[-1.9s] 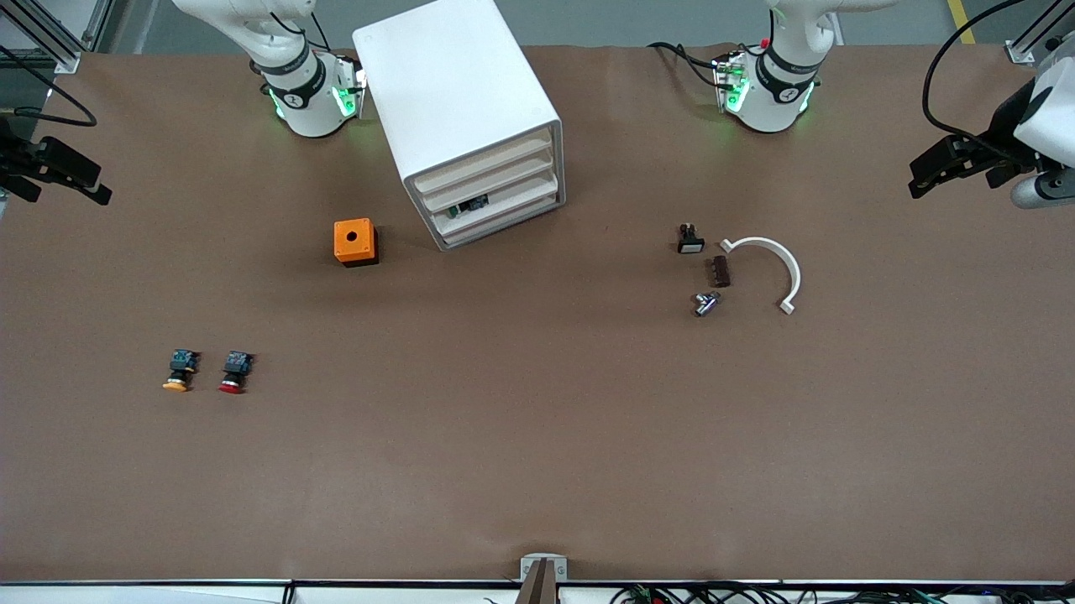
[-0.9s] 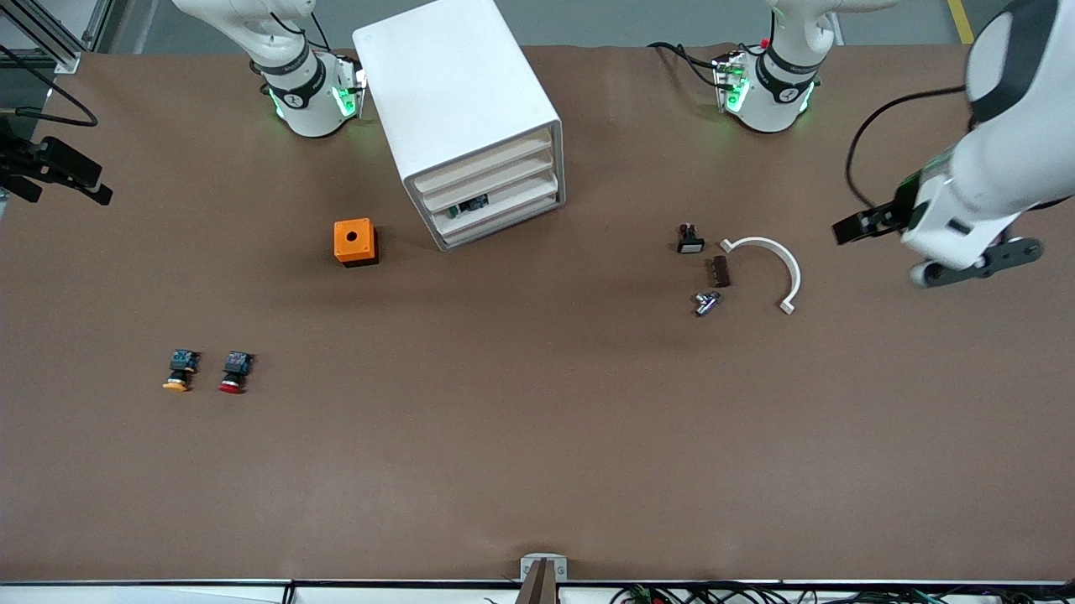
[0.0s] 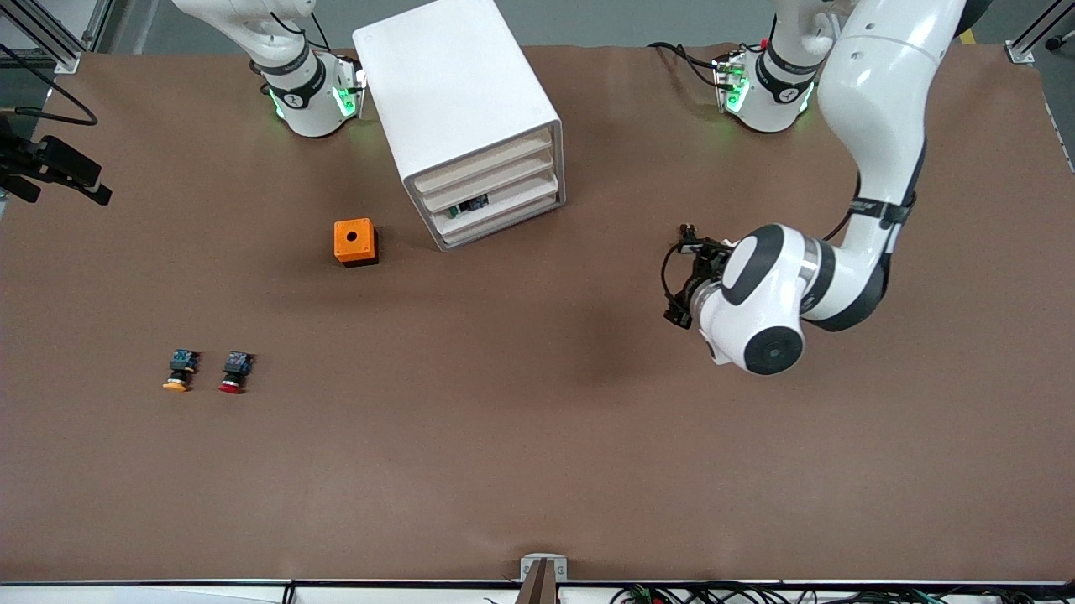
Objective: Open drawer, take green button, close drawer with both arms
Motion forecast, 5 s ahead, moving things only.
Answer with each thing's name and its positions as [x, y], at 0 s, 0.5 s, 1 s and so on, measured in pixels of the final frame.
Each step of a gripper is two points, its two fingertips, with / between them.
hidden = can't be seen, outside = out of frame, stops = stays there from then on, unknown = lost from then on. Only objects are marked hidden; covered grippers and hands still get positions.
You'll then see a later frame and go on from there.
white drawer: [484, 181] [484, 181] [484, 181] [484, 181] [489, 194] [497, 210] [504, 227] stops
green push button: [469, 206] [469, 206] [469, 206] [469, 206] [474, 220] [482, 238] [489, 257] stops
robot's left gripper: [672, 293]/[695, 250] [597, 257]/[609, 216] [551, 231]/[552, 203] [526, 208]/[524, 187] [518, 195]/[517, 186] [529, 219]/[529, 216] [544, 246]/[544, 242] [549, 282]/[545, 252] [620, 340]/[611, 298] [680, 348]/[669, 299] [693, 337]/[686, 284]
robot's right gripper: [40, 197]/[106, 199] [40, 196]/[106, 199] [37, 198]/[104, 197] [36, 198]/[104, 197] [52, 214]/[118, 213] [64, 260]/[124, 261] [162, 248]/[213, 274] [335, 243]/[373, 278] [443, 250]/[471, 287] [470, 250]/[492, 288] [486, 237]/[508, 274]

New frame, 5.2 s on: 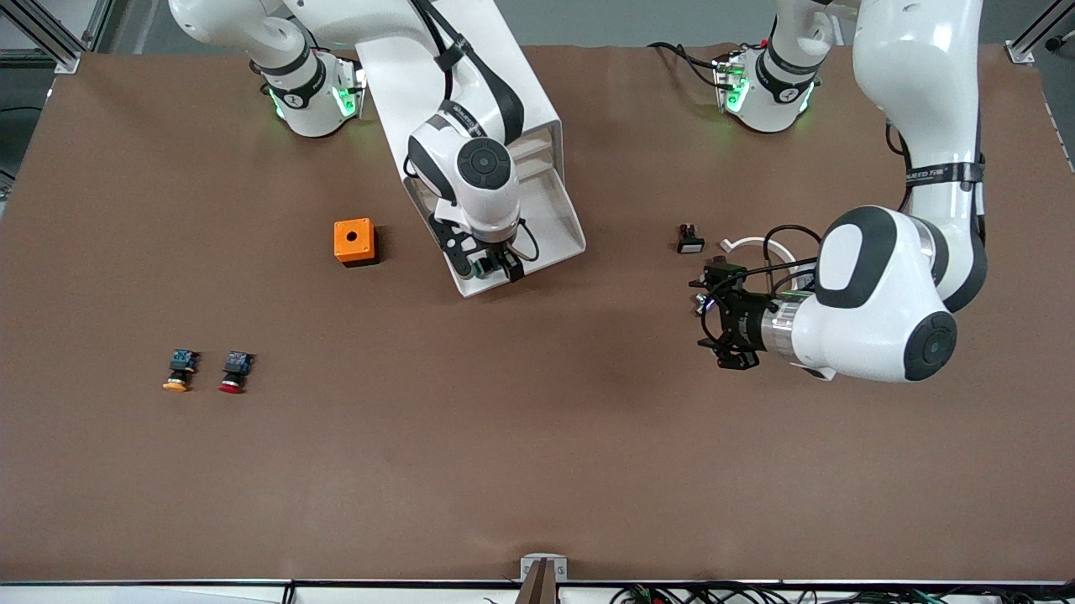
white drawer: [506, 230] [506, 230] [506, 230] [506, 230] [506, 230] [505, 229] [495, 207] [485, 184] stops
green push button: [490, 260] [490, 260] [489, 258] [420, 294] [351, 330] [285, 364] [280, 364] [288, 362] stops
robot's left gripper: [701, 338]/[692, 285] [717, 349]/[713, 293] [701, 373]/[708, 318] [618, 376]/[644, 336] [541, 333]/[582, 313] [502, 295]/[544, 283] [485, 269]/[526, 257] [466, 237]/[505, 223] [464, 235]/[503, 219] [501, 295]/[539, 272] [634, 374]/[671, 340]
robot's right gripper: [487, 236]/[509, 273] [494, 248]/[505, 264] [490, 247]/[502, 264] [362, 309]/[382, 320] [267, 353]/[288, 357] [276, 354]/[296, 355] [272, 353]/[291, 355] [278, 352]/[300, 354] [257, 348]/[301, 351] [184, 319]/[235, 323] [115, 286]/[173, 288]

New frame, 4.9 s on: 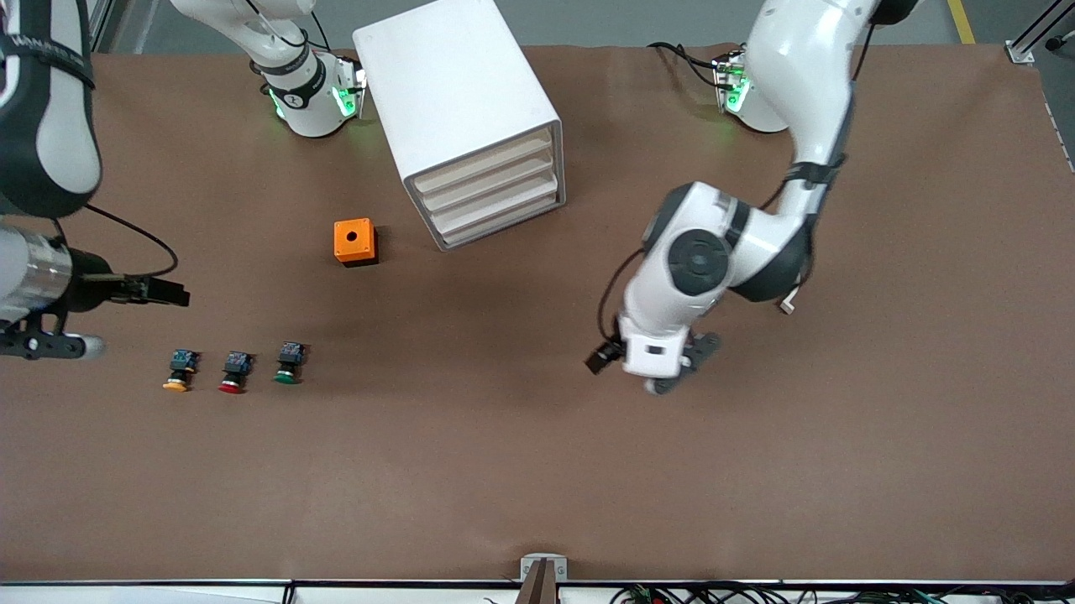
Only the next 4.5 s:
robot's left gripper: [594, 361]/[631, 330] [747, 376]/[788, 341] [825, 335]/[875, 302] [890, 282]/[952, 260] [898, 218]/[965, 207] [882, 192]/[951, 185] [885, 189]/[954, 182] [899, 185]/[969, 177] stops
robot's right gripper: [130, 298]/[187, 300] [79, 266]/[143, 269] [61, 265]/[129, 269] [65, 242]/[132, 244] [48, 231]/[115, 233] [31, 217]/[98, 221] [33, 201]/[99, 206] stops

